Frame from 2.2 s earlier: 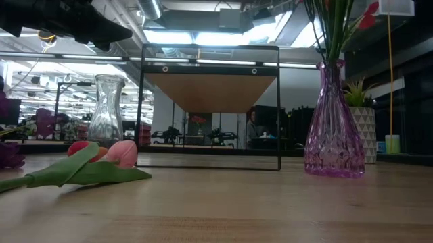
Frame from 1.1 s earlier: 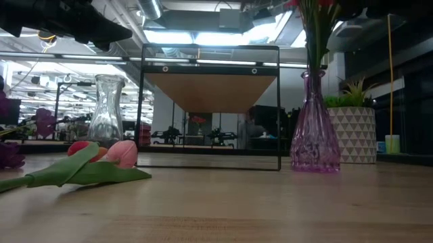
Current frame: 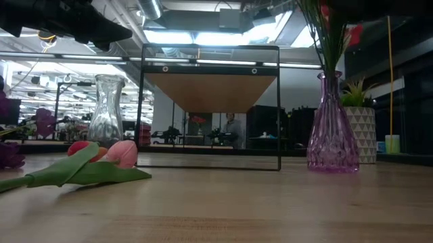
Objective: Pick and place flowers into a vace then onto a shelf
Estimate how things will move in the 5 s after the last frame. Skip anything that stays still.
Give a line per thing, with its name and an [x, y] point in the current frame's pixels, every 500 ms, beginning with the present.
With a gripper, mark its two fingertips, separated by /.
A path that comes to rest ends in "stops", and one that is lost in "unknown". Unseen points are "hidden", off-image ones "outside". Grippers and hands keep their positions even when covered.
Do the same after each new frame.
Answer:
white tulip: hidden hidden hidden hidden hidden hidden hidden [355, 142] [359, 152] [364, 164] [369, 176]

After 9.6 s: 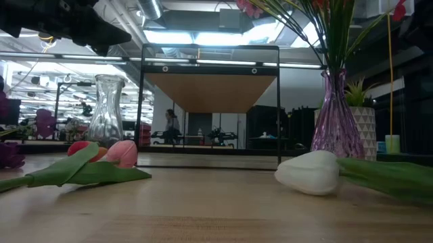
white tulip: [367, 175] [367, 175] [368, 177] [368, 178] hidden hidden hidden hidden hidden [359, 8] [357, 8]

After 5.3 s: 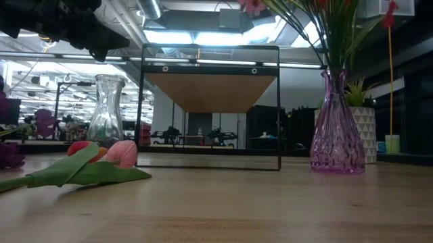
white tulip: [355, 8] [354, 8] [353, 8] [351, 8] [348, 9] [340, 12] [334, 16] [334, 17] [333, 18] [336, 18] [348, 19]
robot's right gripper: outside outside outside outside outside outside [327, 4]/[327, 4] [325, 14]/[325, 14] [328, 6]/[325, 13] [332, 7]/[326, 19] [347, 8]/[341, 21]

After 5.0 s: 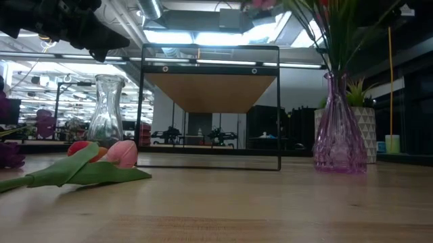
robot's left gripper: [129, 43]/[128, 43] [129, 43]/[128, 43] [129, 43]/[128, 43] [129, 44]/[129, 44] [131, 39]/[128, 35] [136, 37]/[129, 25] [143, 30]/[140, 18] [118, 6]/outside outside outside outside
robot's right gripper: [347, 8]/[341, 21] outside/[349, 16] outside/[358, 16] [381, 28]/[376, 33] [367, 29]/[366, 29] [359, 61]/[359, 61] [360, 41]/[359, 41] [362, 40]/[362, 40] [363, 45]/[362, 46] [363, 59]/[362, 59] [362, 61]/[362, 61]

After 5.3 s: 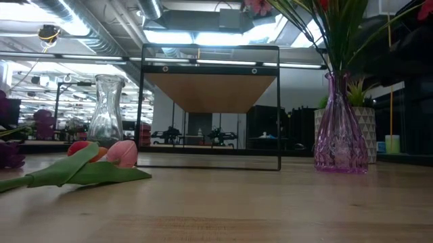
purple flower bouquet: [9, 134] [9, 134] [11, 134] [17, 130] [26, 96] [63, 33] hidden hidden hidden hidden [122, 1]

